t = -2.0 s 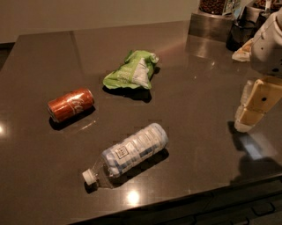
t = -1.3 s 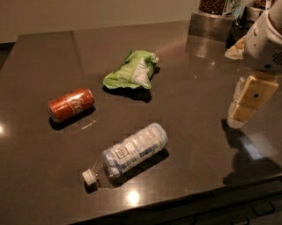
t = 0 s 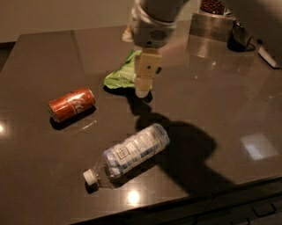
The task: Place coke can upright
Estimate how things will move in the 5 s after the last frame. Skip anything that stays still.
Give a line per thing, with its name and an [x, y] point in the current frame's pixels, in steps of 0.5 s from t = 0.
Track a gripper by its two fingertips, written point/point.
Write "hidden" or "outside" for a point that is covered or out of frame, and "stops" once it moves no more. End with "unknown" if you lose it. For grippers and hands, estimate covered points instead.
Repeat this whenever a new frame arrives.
red coke can: [71, 105] [71, 105] [71, 105] [71, 105] [71, 105] [71, 105] [71, 105] [72, 99] [80, 85] [95, 72] [108, 70]
robot gripper: [141, 94]/[125, 39] [113, 97]/[89, 45] [92, 104]/[63, 58] [84, 112]/[53, 70] [82, 118]/[51, 80] [85, 116]/[63, 86] [89, 115]/[74, 91] [90, 106]/[77, 85] [97, 91]/[82, 72] [111, 78]/[95, 58] [123, 75]/[106, 55]

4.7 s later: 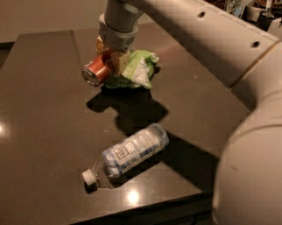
red coke can: [101, 68] [111, 71] [113, 69] [113, 65] [114, 63] [119, 58] [124, 58] [127, 60] [128, 62] [129, 60] [129, 59]
robot gripper: [117, 74]/[100, 54] [127, 75]/[109, 56] [130, 72]/[111, 53] [129, 68]/[110, 49] [130, 66]/[111, 47] [135, 57]/[114, 39] [138, 53]/[116, 40] [140, 51]/[118, 43] [141, 49]/[118, 44] [142, 47]/[118, 43] [142, 45]/[118, 41]

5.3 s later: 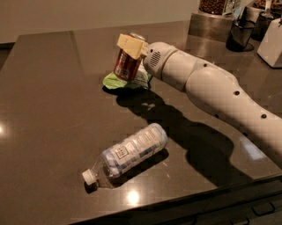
red coke can: [130, 57] [131, 56] [132, 59] [133, 66] [133, 73] [133, 79] [133, 84] [132, 87] [132, 89] [133, 91] [134, 91]
robot gripper: [143, 44]/[119, 41] [143, 44]/[119, 42] [143, 47]/[119, 47] [144, 53]/[119, 54] [144, 60]/[119, 62] [144, 66]/[118, 69] [144, 71]/[117, 75] [143, 73]/[116, 78] [144, 76]/[116, 81] [145, 77]/[117, 83] [145, 78]/[118, 84]

